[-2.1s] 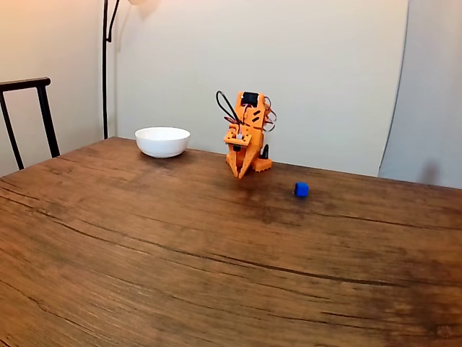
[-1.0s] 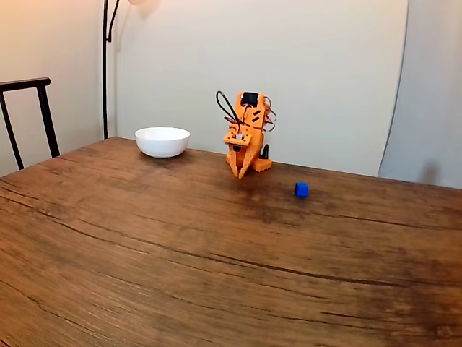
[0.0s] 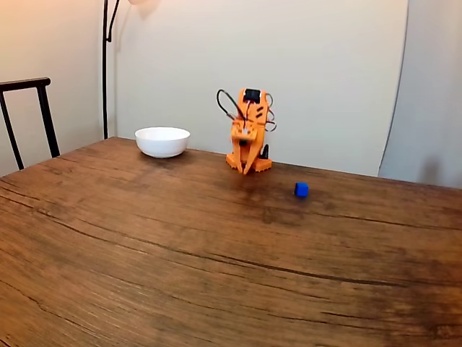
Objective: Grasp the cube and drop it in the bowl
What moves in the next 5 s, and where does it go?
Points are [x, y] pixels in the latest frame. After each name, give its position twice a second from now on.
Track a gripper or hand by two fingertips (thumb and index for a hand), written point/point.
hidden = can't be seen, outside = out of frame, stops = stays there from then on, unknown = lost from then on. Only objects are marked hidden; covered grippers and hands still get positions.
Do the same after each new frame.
gripper: [244, 169]/[244, 169] [261, 124]/[261, 124] [265, 103]/[265, 103] [285, 111]/[285, 111] [299, 138]/[299, 138] [314, 158]/[309, 159] [324, 174]/[316, 179] [325, 182]/[327, 191] [325, 193]/[328, 202] [323, 194]/[325, 204] [321, 196]/[322, 202]

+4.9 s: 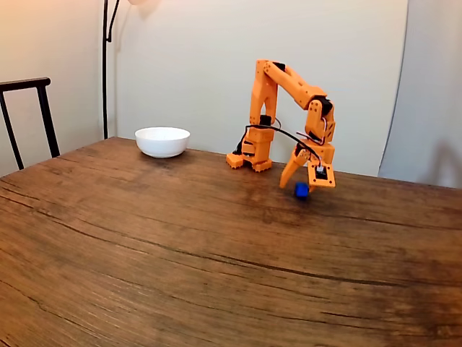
blue cube: [301, 189] [302, 189] [300, 185] [288, 165] [276, 144] [227, 113] [203, 102] [179, 91] [175, 98] [178, 116] hidden
gripper: [321, 195]/[323, 203] [320, 196]/[320, 199] [320, 195]/[320, 198] [316, 167]/[314, 169] [289, 152]/[279, 152] [231, 114]/[221, 114] [158, 82]/[156, 85] [148, 72]/[151, 75] [166, 97]/[171, 99] [166, 114]/[172, 116] [165, 122]/[177, 127]

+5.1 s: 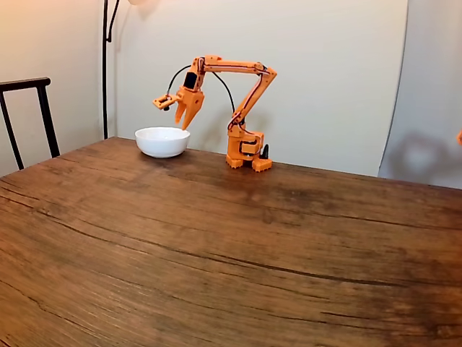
human hand: outside outside outside outside outside outside outside outside outside [424, 183]/[412, 186] [416, 176]/[404, 180]
gripper: [166, 122]/[178, 127] [167, 98]/[168, 98] [203, 92]/[203, 92] [242, 100]/[242, 100] [237, 128]/[237, 128] [231, 162]/[231, 162] [232, 168]/[232, 168] stops

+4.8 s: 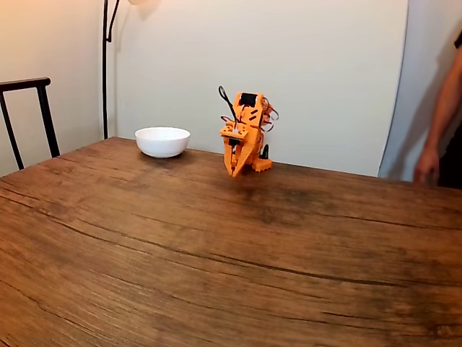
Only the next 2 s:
human hand: [435, 184]/[420, 188] [387, 165]/[380, 167] [257, 142]/[251, 152] [258, 147]/[252, 156] [258, 151]/[252, 160]

